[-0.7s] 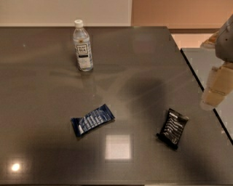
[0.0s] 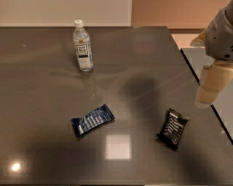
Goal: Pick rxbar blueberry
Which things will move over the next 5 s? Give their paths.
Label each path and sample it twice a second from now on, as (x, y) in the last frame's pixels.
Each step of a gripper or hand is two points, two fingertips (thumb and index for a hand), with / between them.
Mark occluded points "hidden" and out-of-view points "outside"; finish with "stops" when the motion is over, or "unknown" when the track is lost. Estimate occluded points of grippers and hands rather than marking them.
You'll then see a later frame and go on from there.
robot gripper: (201, 106)/(192, 44) (181, 105)/(166, 47) (162, 109)/(141, 55) (145, 118)/(121, 68) (134, 127)/(107, 79) (125, 133)/(95, 87) (119, 136)/(89, 92) (116, 137)/(86, 95) (116, 137)/(84, 95) (114, 136)/(84, 99) (111, 135)/(86, 103)

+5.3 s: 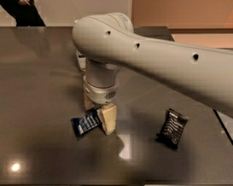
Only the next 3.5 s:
blue snack bar: (93, 120) (93, 119) (90, 117) (86, 115) (82, 110) (78, 101) (74, 85) (69, 70)
robot gripper: (108, 133)/(89, 109) (102, 127)/(93, 113) (99, 121)/(94, 112) (95, 120)/(90, 109) (92, 115)/(87, 103) (90, 106)/(84, 94) (86, 91)/(80, 78) (83, 76)/(77, 62)
human hand: (30, 5)/(26, 5) (82, 6)/(78, 5) (133, 7)/(130, 8) (183, 15)/(179, 17) outside outside outside outside

